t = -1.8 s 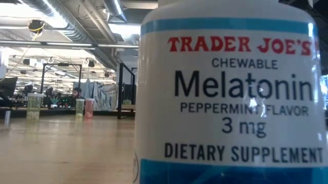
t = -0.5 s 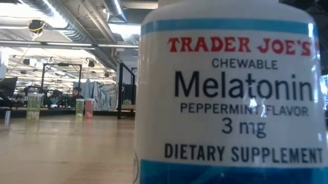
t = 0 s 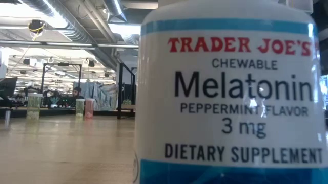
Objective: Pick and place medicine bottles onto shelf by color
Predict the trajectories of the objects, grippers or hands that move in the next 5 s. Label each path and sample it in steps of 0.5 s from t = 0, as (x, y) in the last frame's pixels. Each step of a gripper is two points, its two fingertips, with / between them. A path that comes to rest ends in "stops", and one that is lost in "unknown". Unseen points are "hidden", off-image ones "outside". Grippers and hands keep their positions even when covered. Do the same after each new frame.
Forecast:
robot's left gripper: outside outside outside (78, 7)/(85, 1) (14, 21)/(21, 17) outside outside outside outside outside outside
robot's right gripper: (174, 42)/(173, 46) (198, 10)/(190, 16) (229, 27)/(214, 30) (233, 21)/(218, 28) (234, 18)/(218, 24) (231, 14)/(215, 20) (241, 6)/(222, 14) (218, 11)/(200, 15) (189, 61)/(174, 58) (178, 77)/(167, 73) (173, 75)/(164, 70)

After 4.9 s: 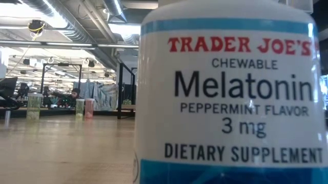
robot's left gripper: outside outside outside outside outside outside outside outside outside outside (32, 4)/outside
robot's right gripper: (174, 77)/(165, 72) (188, 78)/(171, 73) (185, 81)/(169, 77) (183, 97)/(167, 90) (184, 97)/(168, 91) (183, 99)/(168, 93) (180, 98)/(170, 94) (179, 97)/(171, 94) (175, 73)/(167, 73) (175, 44)/(170, 48) (183, 50)/(181, 52)

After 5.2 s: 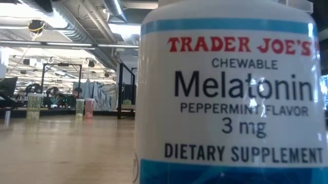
robot's left gripper: (53, 14)/(57, 4) (71, 23)/(76, 18) (75, 24)/(80, 19) (80, 22)/(86, 18) (86, 20)/(93, 17) (86, 20)/(93, 17) (84, 21)/(91, 17) (84, 21)/(91, 17) (84, 20)/(91, 17) (84, 20)/(91, 17) (81, 21)/(88, 18)
robot's right gripper: (181, 54)/(180, 55) (181, 73)/(183, 74) (186, 83)/(189, 83) (187, 85)/(190, 86) (187, 85)/(190, 86) (186, 89)/(189, 89) (185, 89)/(189, 89) (185, 89)/(189, 89) (185, 92)/(188, 91) (184, 92)/(189, 92) (183, 85)/(188, 85)

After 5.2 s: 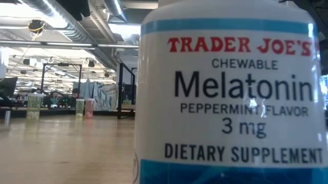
robot's left gripper: (81, 22)/(88, 18) (84, 20)/(91, 17) (86, 19)/(93, 17) (88, 21)/(95, 18) (92, 24)/(100, 23) (91, 25)/(100, 23) (91, 25)/(100, 23) (91, 25)/(99, 23) (90, 25)/(98, 23) stops
robot's right gripper: (182, 81)/(188, 81) (198, 49)/(203, 49) (235, 28)/(239, 27) (259, 30)/(265, 31) (270, 48)/(280, 48) (268, 68)/(279, 67) (266, 75)/(277, 76) (264, 89)/(275, 88) (262, 98)/(274, 97) (260, 99)/(271, 99) (258, 105)/(269, 104)

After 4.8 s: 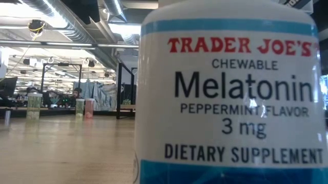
robot's left gripper: (90, 25)/(97, 23) (89, 24)/(96, 22) (89, 24)/(96, 22) (89, 24)/(96, 23) (89, 24)/(96, 23) (88, 25)/(94, 23) (88, 25)/(94, 23) (88, 25)/(94, 23) (86, 27)/(93, 25) (89, 30)/(97, 29) (90, 31)/(99, 31)
robot's right gripper: (258, 100)/(270, 100) (257, 106)/(269, 106) (257, 106)/(267, 106) (261, 106)/(269, 106) (265, 107)/(272, 106) (264, 104)/(270, 103) (275, 100)/(281, 99) (280, 91)/(286, 89) (278, 76)/(283, 77) (268, 52)/(269, 58) (239, 22)/(239, 29)

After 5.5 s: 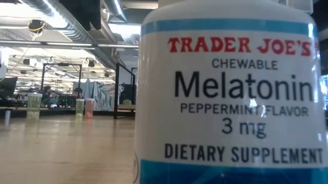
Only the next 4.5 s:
robot's right gripper: (216, 30)/(218, 33) (205, 54)/(207, 55) (203, 77)/(204, 78) (202, 80)/(203, 81) (203, 88)/(204, 88) (210, 89)/(212, 89) stops

